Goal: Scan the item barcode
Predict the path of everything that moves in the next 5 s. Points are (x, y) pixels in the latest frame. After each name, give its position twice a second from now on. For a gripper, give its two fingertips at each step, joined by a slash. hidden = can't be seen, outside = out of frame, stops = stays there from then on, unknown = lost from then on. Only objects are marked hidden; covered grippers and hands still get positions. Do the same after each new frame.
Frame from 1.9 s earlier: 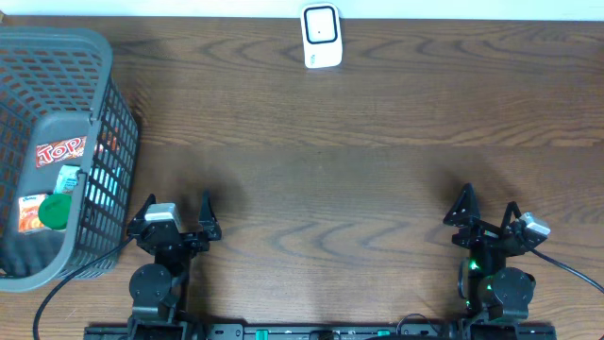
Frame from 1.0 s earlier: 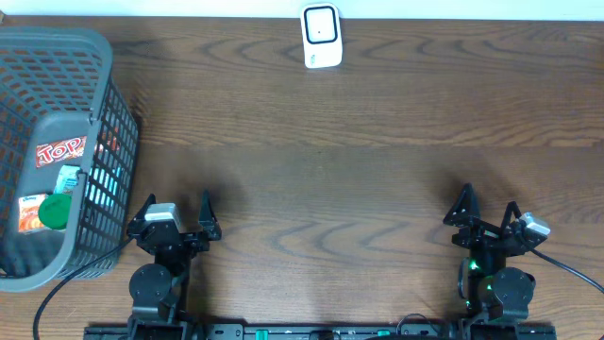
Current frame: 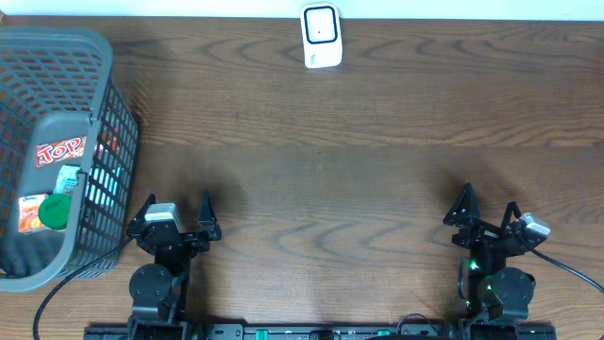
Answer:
robot's left gripper: (153, 197)/(203, 193) (153, 197)/(203, 193) (154, 196)/(203, 193) (167, 183)/(218, 190) (171, 152)/(223, 154) (197, 164)/(244, 164) (78, 111)/(136, 86) outside/(18, 124) outside/(35, 160) (25, 218)/(66, 182) (34, 225)/(73, 189)

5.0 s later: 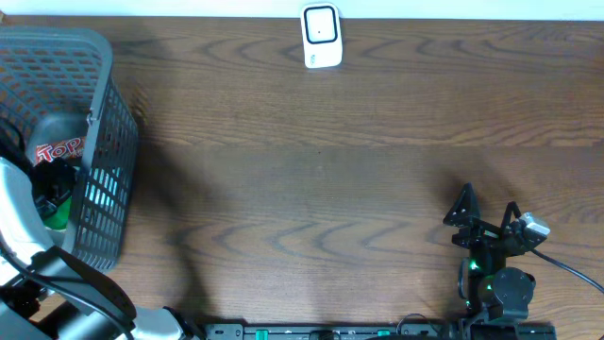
white jar with green lid: (57, 212) (57, 212) (57, 212) (57, 212) hidden hidden (315, 133) (315, 137) stops
robot's left gripper: (34, 225)/(73, 189) (45, 232)/(79, 196) (65, 234)/(89, 205) (54, 226)/(75, 198) outside/(10, 104) (183, 67)/(206, 41) (296, 129)/(326, 119) (301, 151)/(332, 144) (285, 98)/(332, 96) (54, 118)/(99, 72) (18, 211)/(31, 158)

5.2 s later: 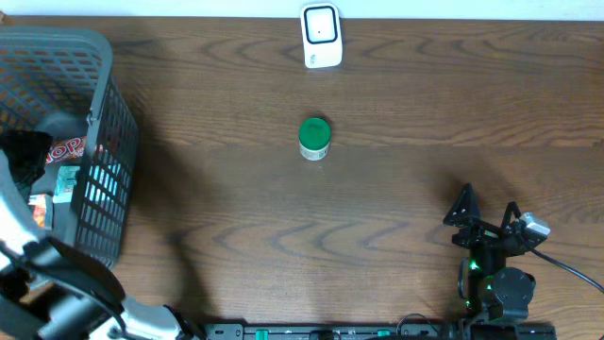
light teal wipes packet: (86, 185) (86, 185) (86, 185) (68, 162) (42, 101) (260, 100) (330, 132) (361, 156) (367, 174) (370, 184) (370, 184)
robot's left gripper: (31, 207)/(45, 159) (60, 206)/(74, 165) (88, 197)/(95, 177) (48, 200)/(51, 189) (41, 110)/(43, 95) (256, 106)/(266, 97) (345, 146)/(355, 141) (366, 180)/(380, 178) (344, 108)/(393, 112) (146, 57)/(211, 41) (27, 125)/(64, 68)

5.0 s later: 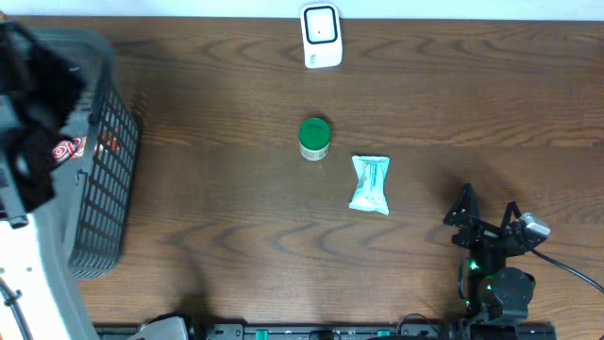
robot's left gripper: (27, 125)/(64, 68) outside/(2, 139) (28, 233)/(27, 188) (21, 239)/(21, 197) (26, 243)/(25, 202) (26, 237)/(30, 196) (30, 227)/(36, 186) (40, 231)/(45, 191) (41, 232)/(47, 193) (41, 228)/(46, 198) (41, 227)/(46, 200)

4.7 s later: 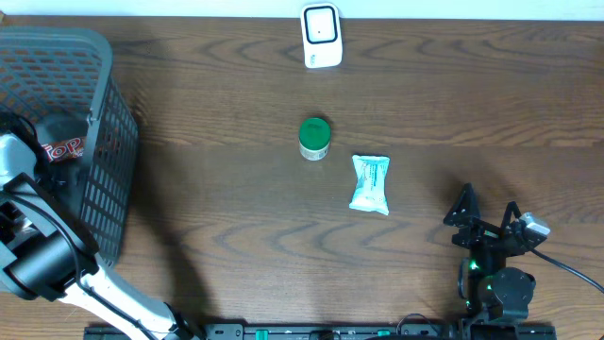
small orange tissue pack: hidden hidden hidden (7, 81) (143, 66) hidden (251, 145) stops
robot's left gripper: (42, 228)/(46, 198) (40, 227)/(46, 199) (19, 188)/(20, 152) (37, 114)/(36, 76) (162, 89)/(178, 58) (228, 121)/(251, 99) (239, 159)/(264, 141) (229, 140)/(268, 121) (109, 84)/(158, 48) outside/(8, 67) (7, 139)/(36, 95)

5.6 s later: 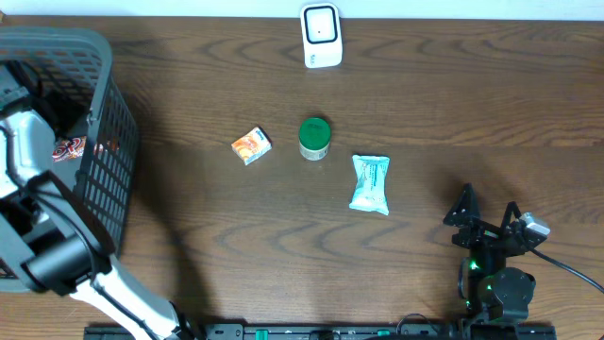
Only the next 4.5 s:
red Top chocolate bar: (76, 148) (76, 148) (76, 148) (75, 155) (26, 131) (64, 111) (190, 140) (250, 161) (268, 179) (286, 196)
robot's left gripper: (45, 151)/(70, 115) (59, 165)/(75, 127) (58, 165)/(71, 138) (67, 161)/(68, 159) (1, 131)/(1, 129) (56, 106)/(57, 104) (194, 132)/(195, 130) (252, 166)/(254, 165) (290, 179)/(291, 178) (284, 188)/(286, 188)

